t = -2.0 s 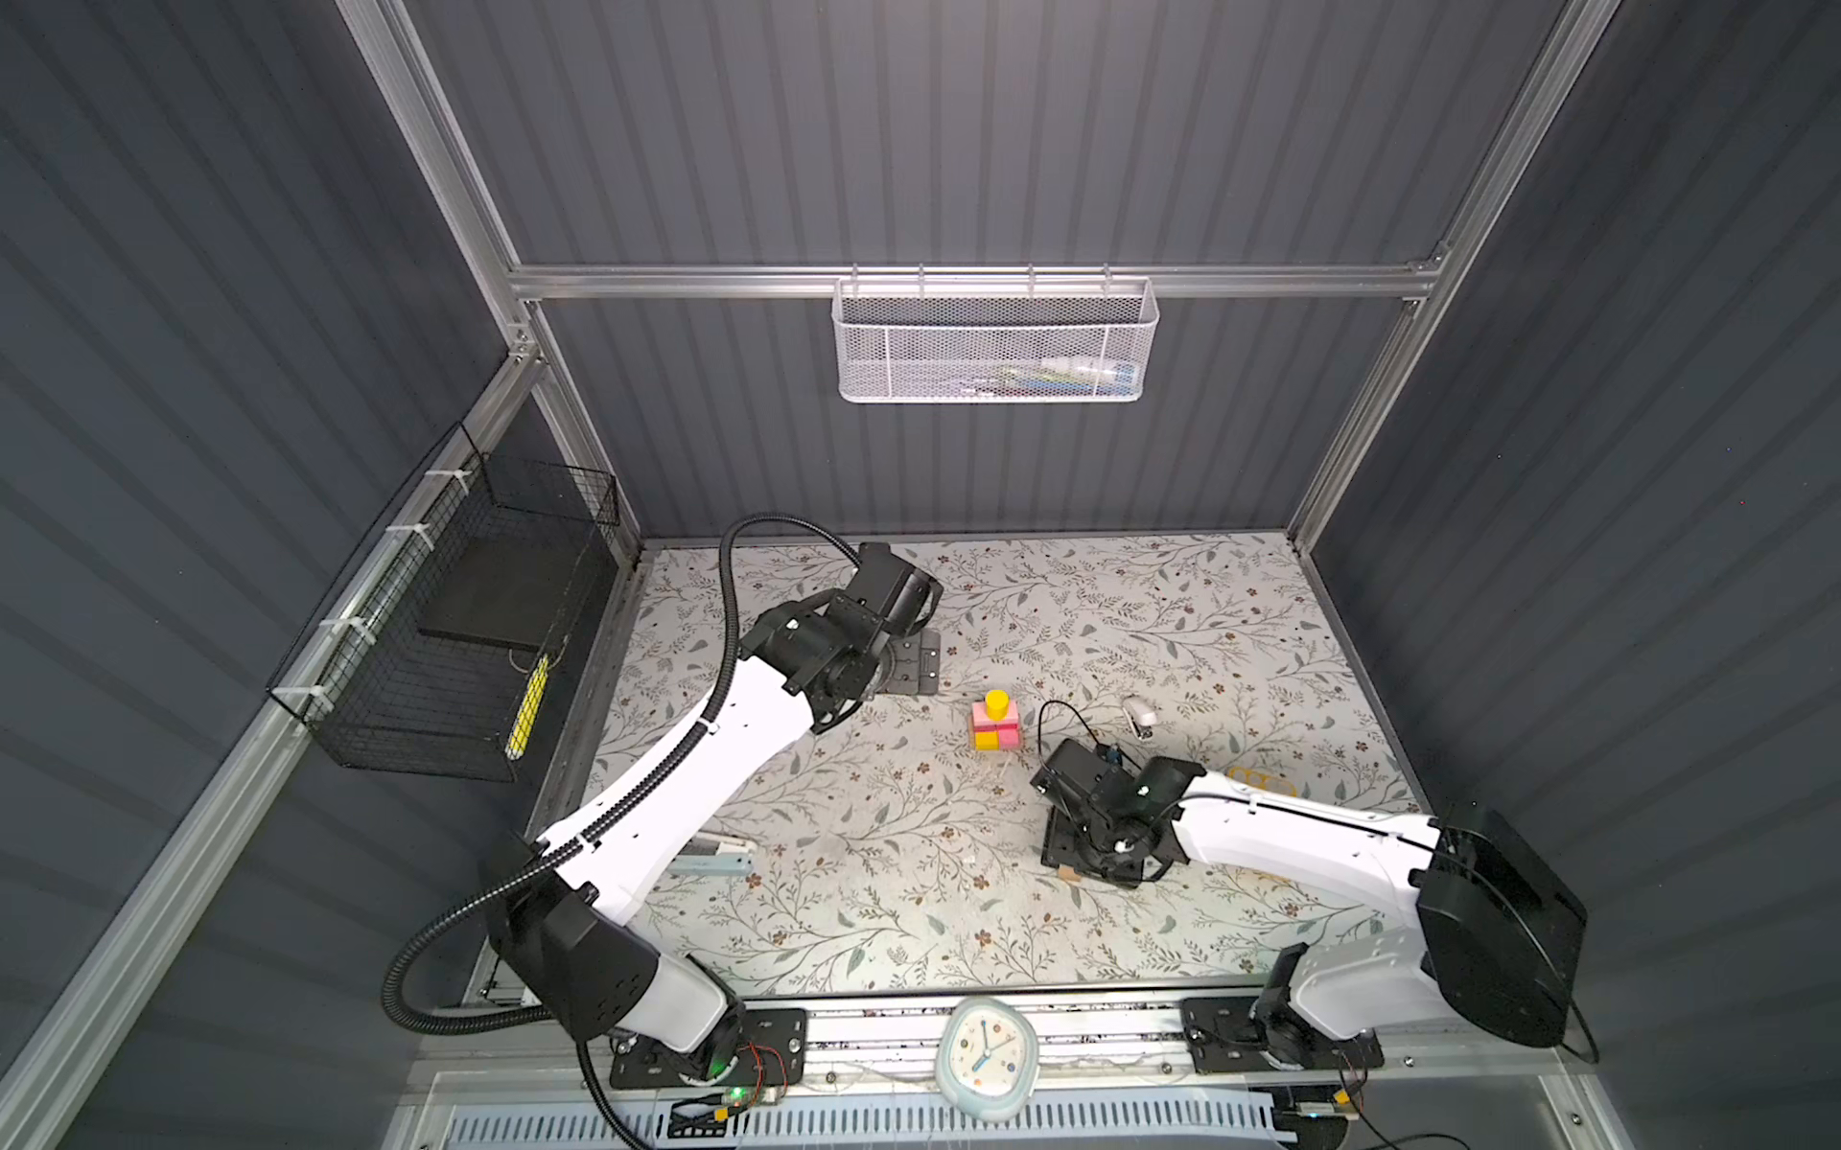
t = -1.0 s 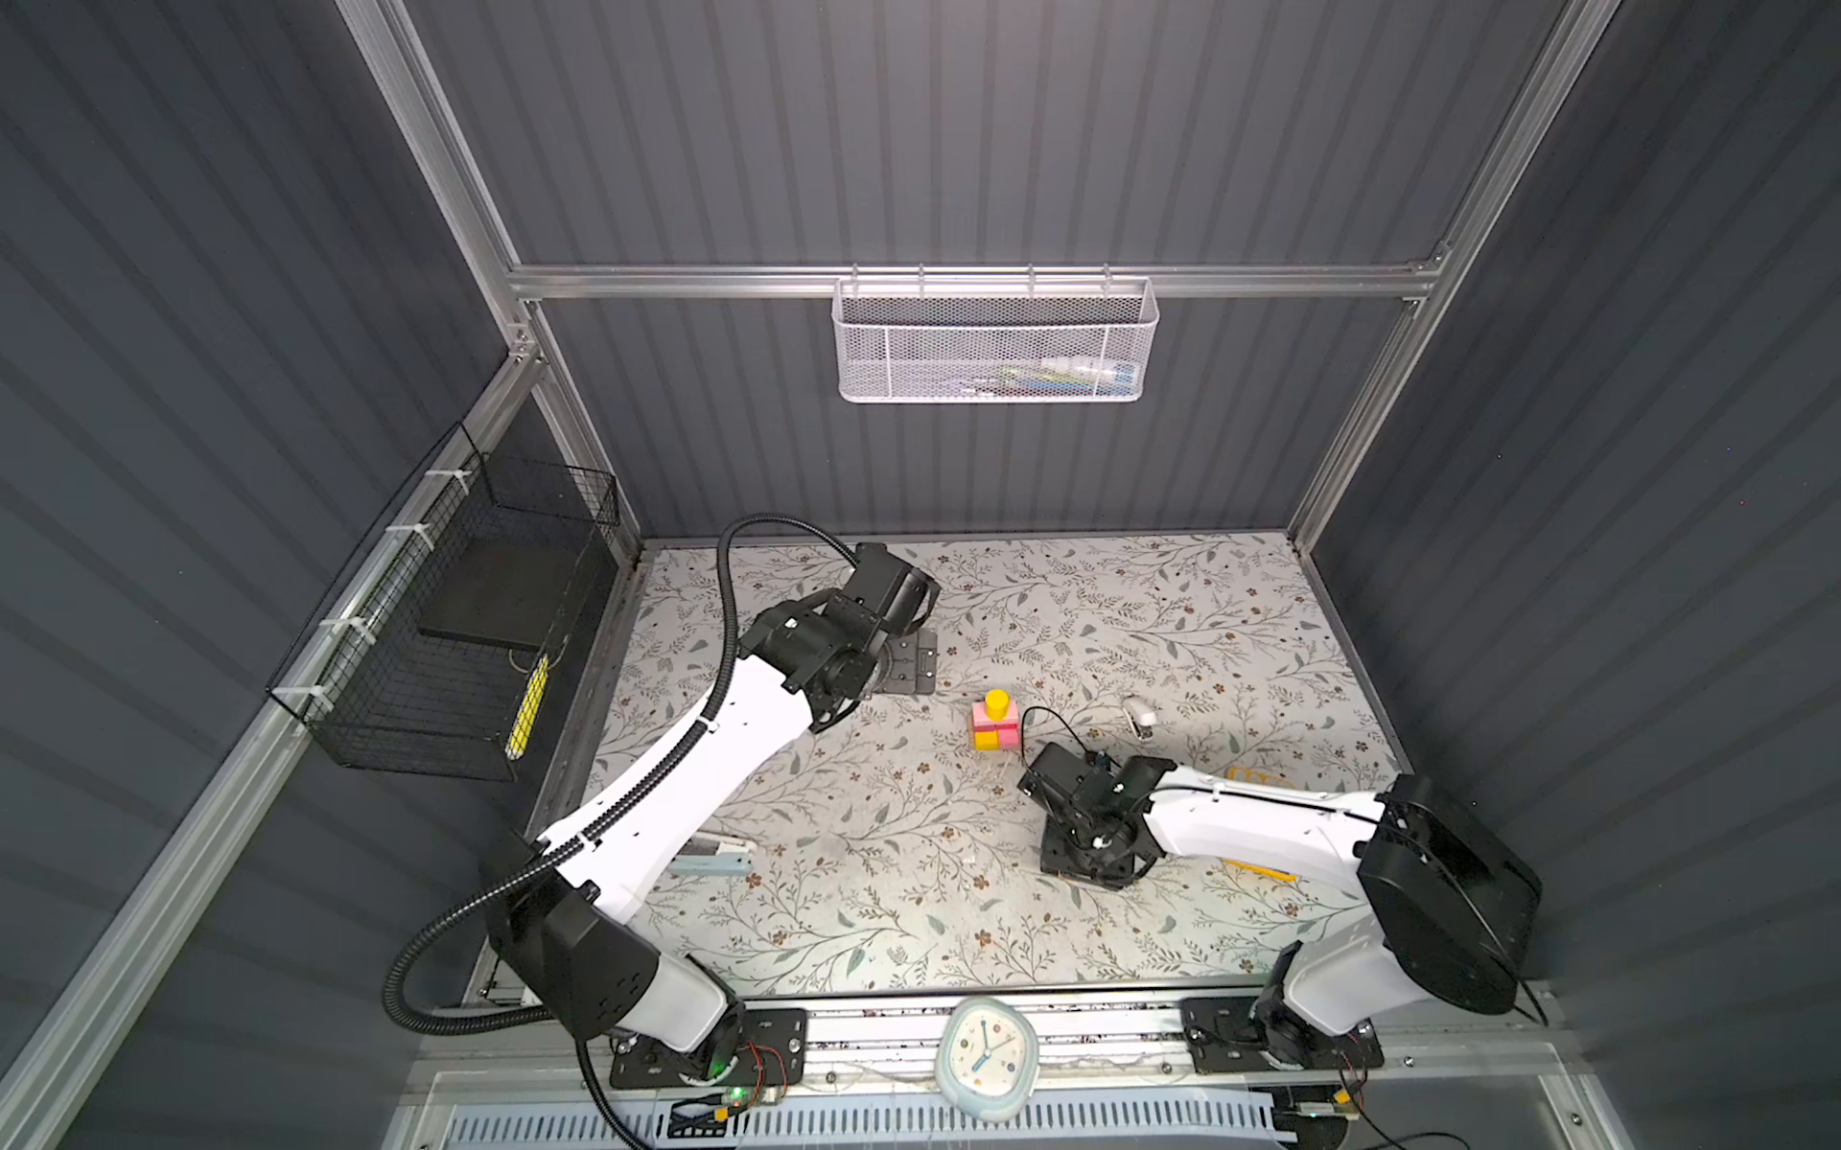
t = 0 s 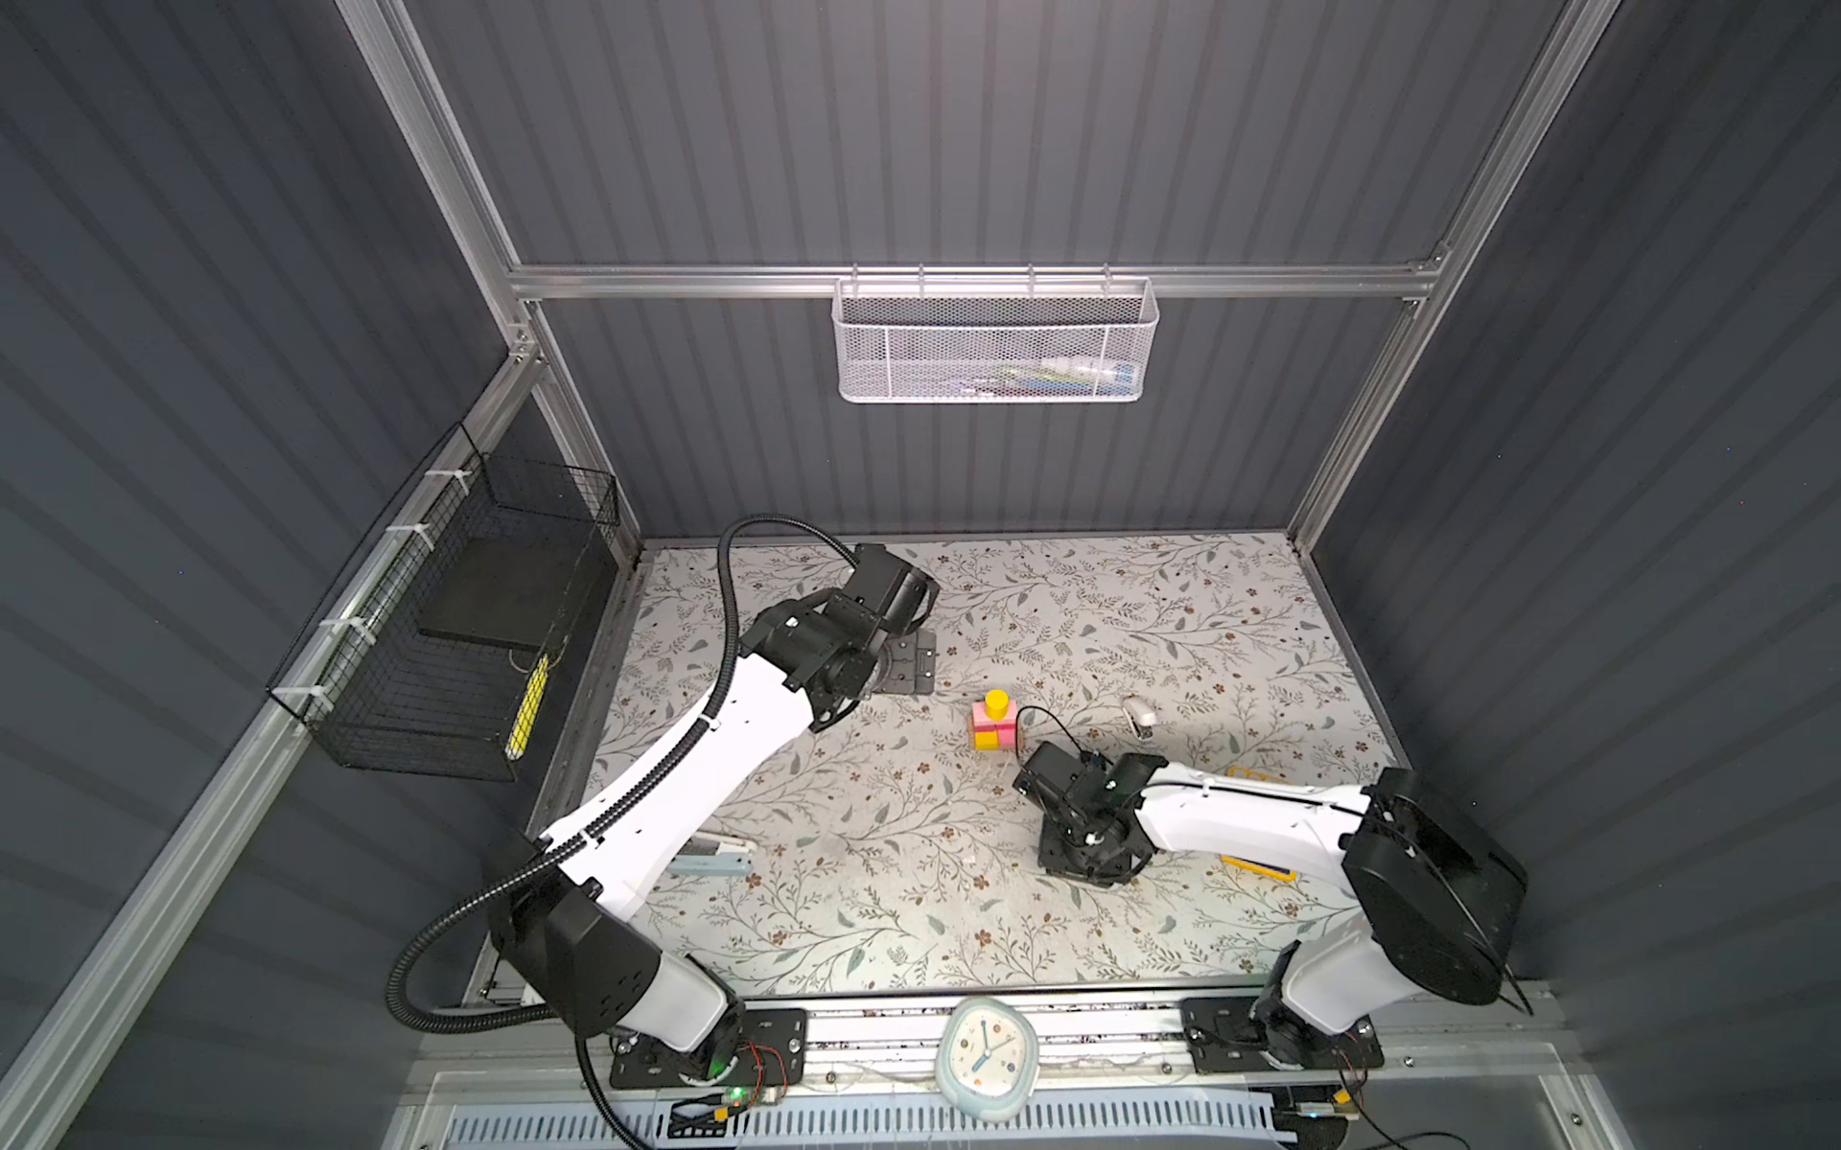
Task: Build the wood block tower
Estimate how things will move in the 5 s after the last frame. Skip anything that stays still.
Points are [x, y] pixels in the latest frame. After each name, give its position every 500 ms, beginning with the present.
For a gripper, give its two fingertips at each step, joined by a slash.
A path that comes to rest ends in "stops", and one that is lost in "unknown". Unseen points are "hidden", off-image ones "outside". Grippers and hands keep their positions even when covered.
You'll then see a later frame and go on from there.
robot's left gripper: [838, 655]/[915, 658] [830, 653]/[907, 656] [806, 667]/[880, 667] [799, 667]/[869, 665] [801, 672]/[870, 671] stops
robot's right gripper: [1054, 859]/[1075, 864] [1044, 825]/[1065, 828] [1015, 728]/[1036, 726] [996, 703]/[1016, 700] [992, 697]/[1011, 694] stops

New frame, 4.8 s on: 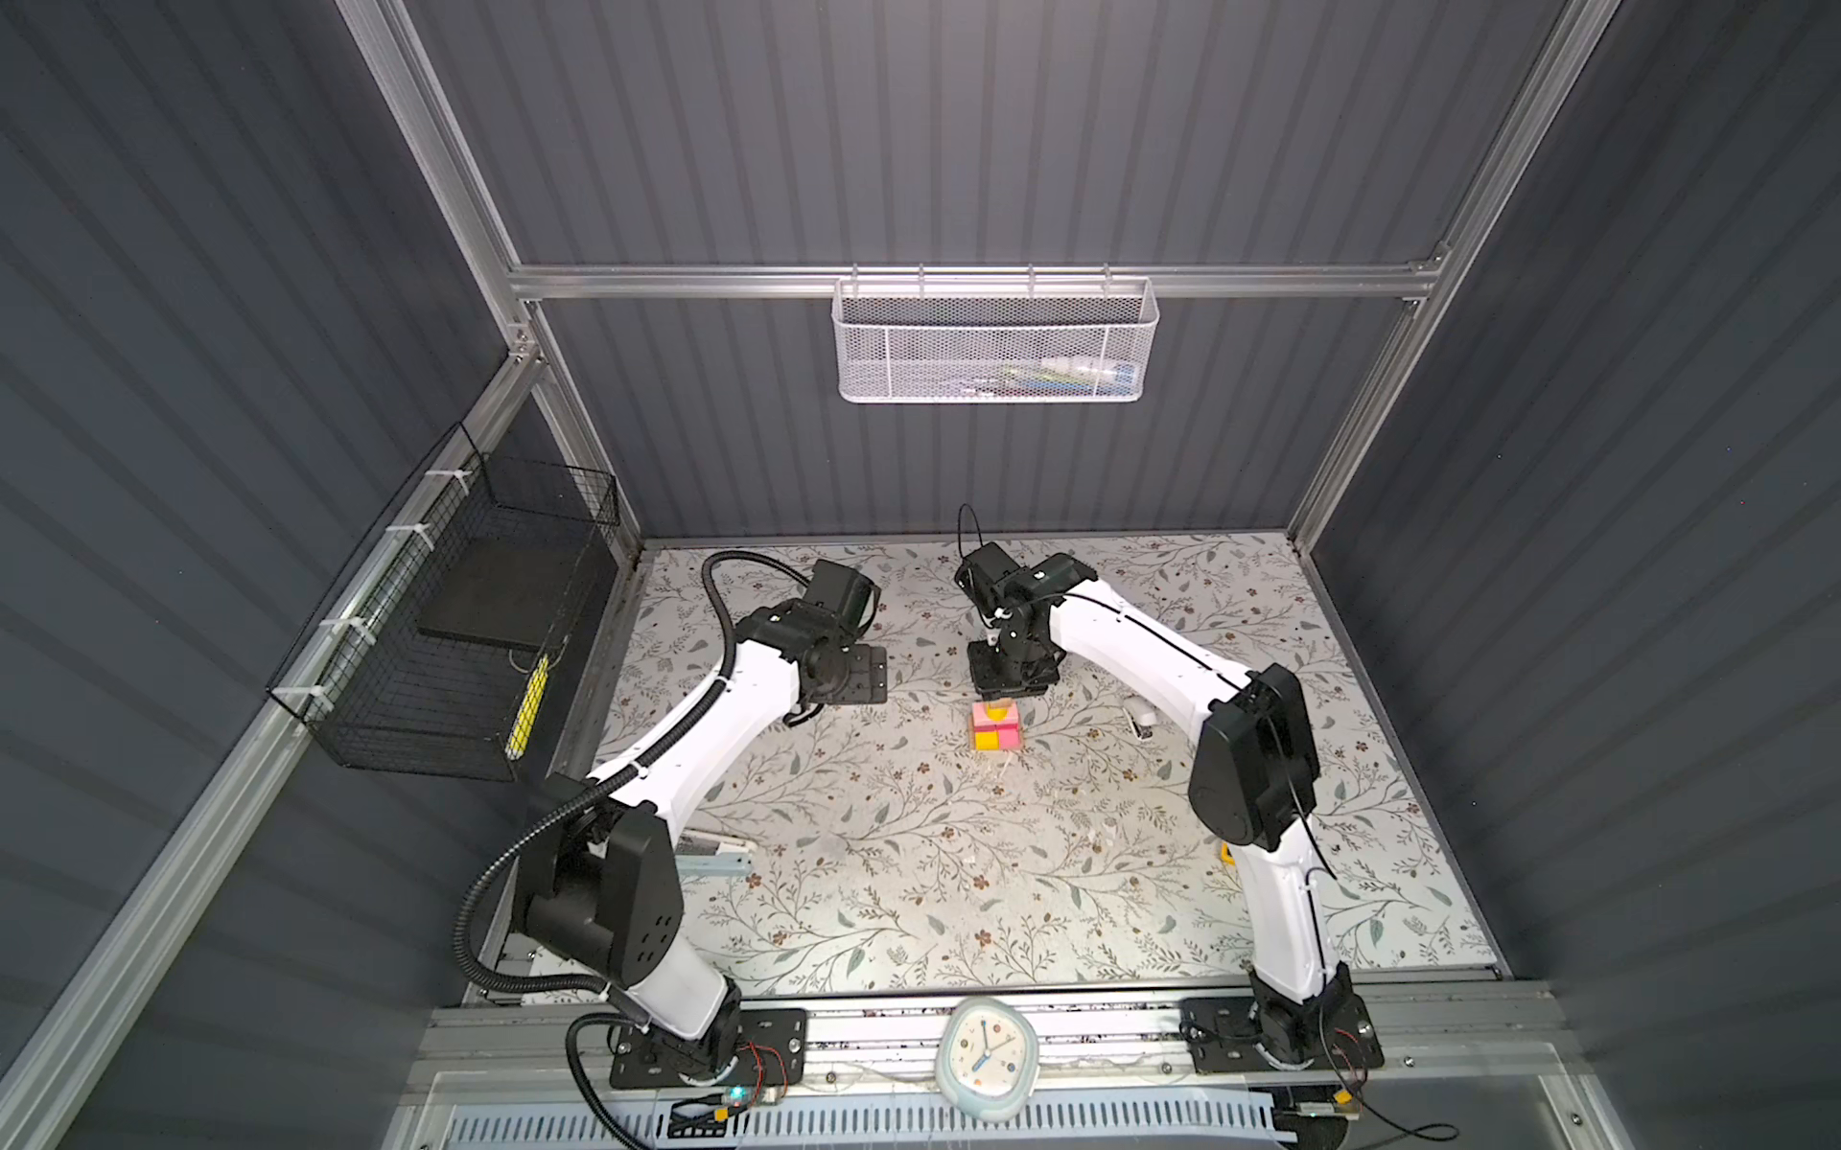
robot's left gripper: [803, 684]/[870, 682] [802, 686]/[869, 683] [802, 686]/[869, 684] [801, 689]/[868, 687] [801, 691]/[868, 688] [801, 691]/[868, 688] [801, 694]/[868, 691] [801, 695]/[868, 692] [801, 694]/[868, 691] [763, 675]/[842, 668] [691, 714]/[771, 700]
robot's right gripper: [985, 694]/[1009, 692] [985, 694]/[1009, 692] [984, 694]/[1010, 692] [985, 694]/[1009, 692] [984, 694]/[1010, 692] [983, 695]/[1010, 693] [983, 697]/[1009, 696] [983, 701]/[1010, 699] [985, 680]/[1034, 679] [1055, 656]/[1128, 660] [1187, 688]/[1268, 694]

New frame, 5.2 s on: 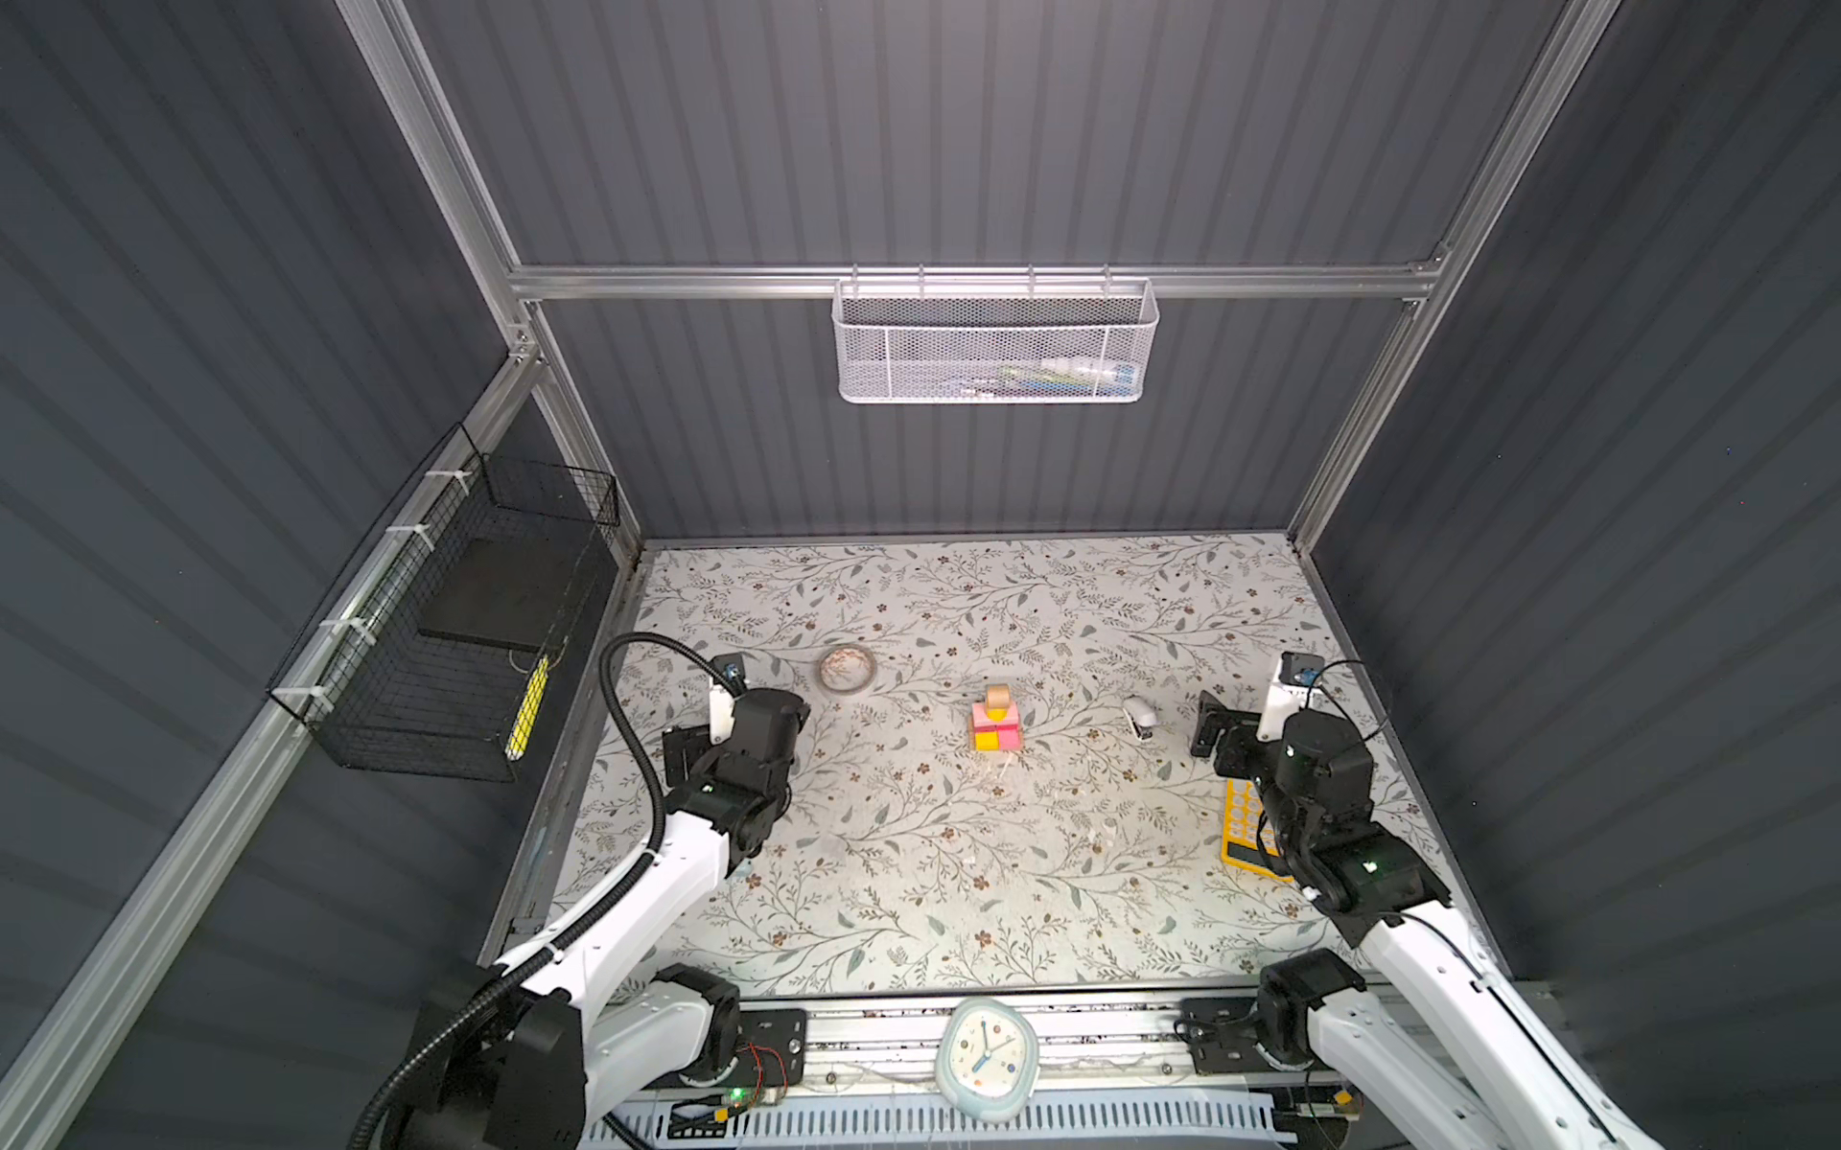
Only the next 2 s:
robot's left gripper: [676, 732]/[753, 717] [694, 728]/[764, 715] [702, 712]/[770, 702] stops

